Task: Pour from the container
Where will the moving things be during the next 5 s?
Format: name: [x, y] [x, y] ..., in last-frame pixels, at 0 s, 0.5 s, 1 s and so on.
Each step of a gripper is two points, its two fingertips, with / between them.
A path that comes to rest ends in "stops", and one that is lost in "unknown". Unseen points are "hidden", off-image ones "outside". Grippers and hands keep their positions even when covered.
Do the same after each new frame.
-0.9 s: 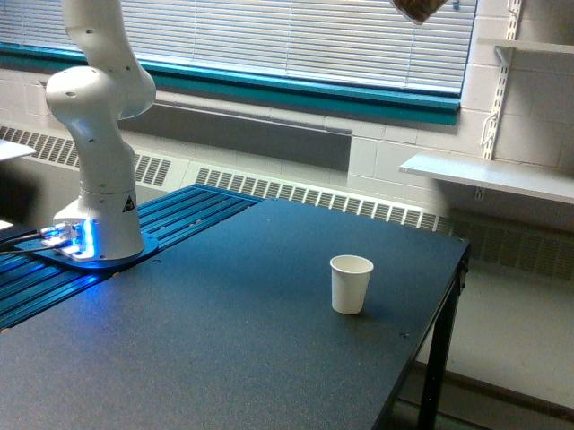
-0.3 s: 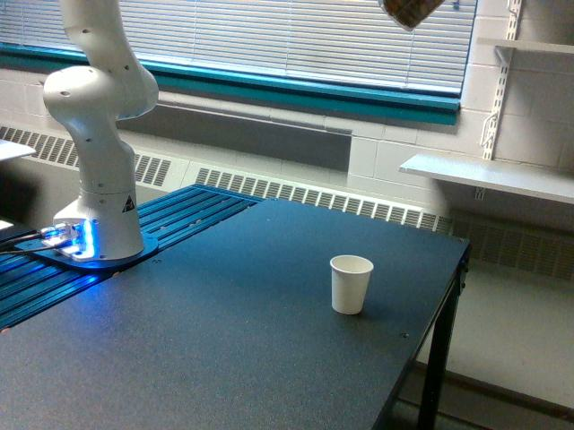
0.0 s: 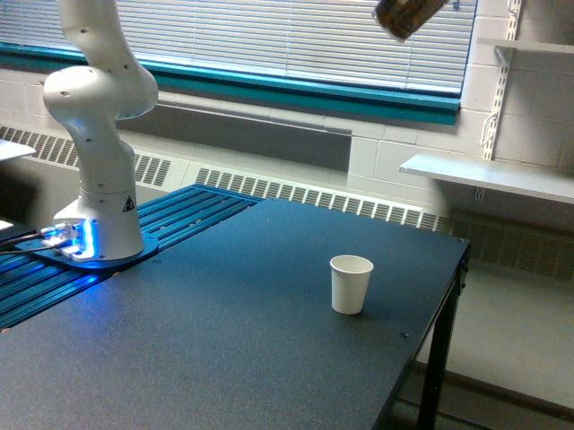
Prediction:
clear plastic container: [419, 0] [411, 46] [391, 83] [366, 118] [353, 148] [342, 177] [329, 193] [319, 205] [311, 219] [313, 225] [314, 227]
brown nuts: [406, 16] [398, 66] [378, 101] [354, 135] [341, 163] [329, 191] [318, 206] [309, 218] [300, 228] [302, 235] [304, 236]
gripper: [420, 6]/[422, 6] [410, 61]/[410, 61] [385, 99]/[385, 98] [362, 130]/[362, 129] [349, 161]/[349, 161] [338, 187]/[338, 186] [326, 201]/[325, 200] [316, 212]/[316, 212] [308, 224]/[308, 224] [309, 229]/[309, 229] [307, 232]/[307, 231]

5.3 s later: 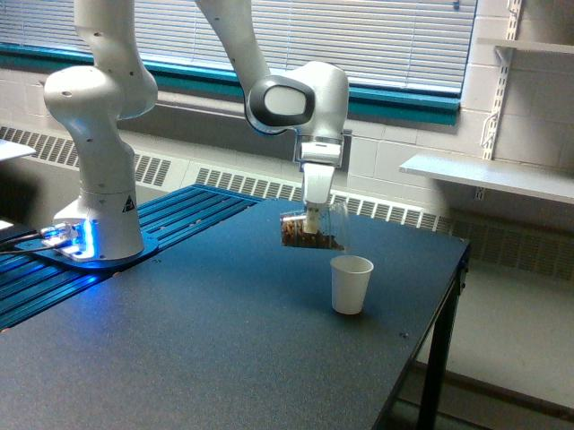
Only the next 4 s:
brown nuts: [306, 237] [313, 236] [317, 238] [319, 241] [325, 248] [336, 258] [342, 266] [348, 275] [353, 283]
gripper: [311, 232]/[310, 231] [317, 230]/[317, 229] [317, 231]/[316, 231] [315, 232]/[314, 232] [310, 233]/[310, 233] [314, 231]/[313, 231] [317, 229]/[316, 229] [320, 225]/[319, 225] [315, 223]/[314, 223]

